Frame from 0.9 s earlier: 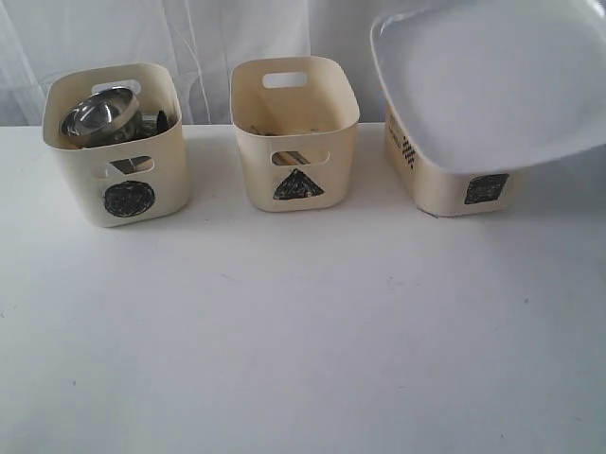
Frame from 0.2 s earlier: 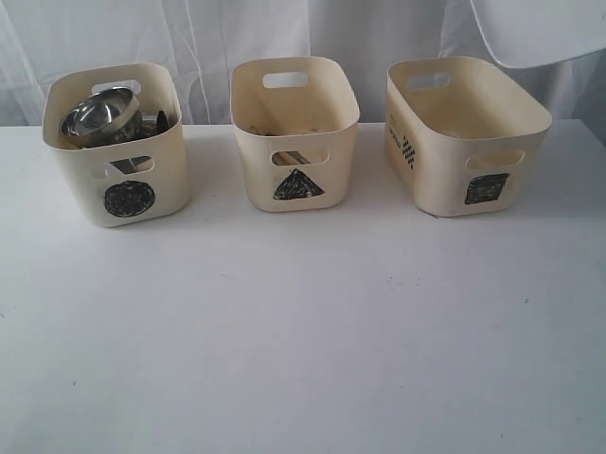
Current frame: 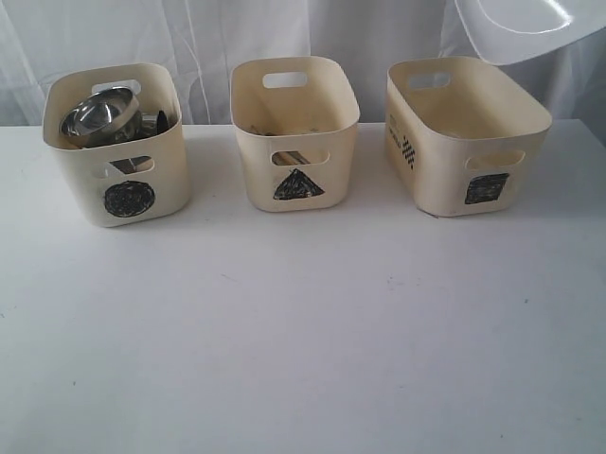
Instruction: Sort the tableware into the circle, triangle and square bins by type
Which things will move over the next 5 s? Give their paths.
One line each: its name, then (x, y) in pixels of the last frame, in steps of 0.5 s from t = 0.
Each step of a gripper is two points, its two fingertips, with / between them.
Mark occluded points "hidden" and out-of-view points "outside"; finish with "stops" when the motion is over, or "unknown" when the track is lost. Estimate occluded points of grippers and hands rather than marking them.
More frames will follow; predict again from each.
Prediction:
white square plate: (532, 2) (492, 70) (483, 88) (481, 96) stops
black robot gripper: outside (528, 37)/(533, 44) (524, 36)/(529, 44) outside outside outside (526, 291)/(505, 283) outside outside outside outside

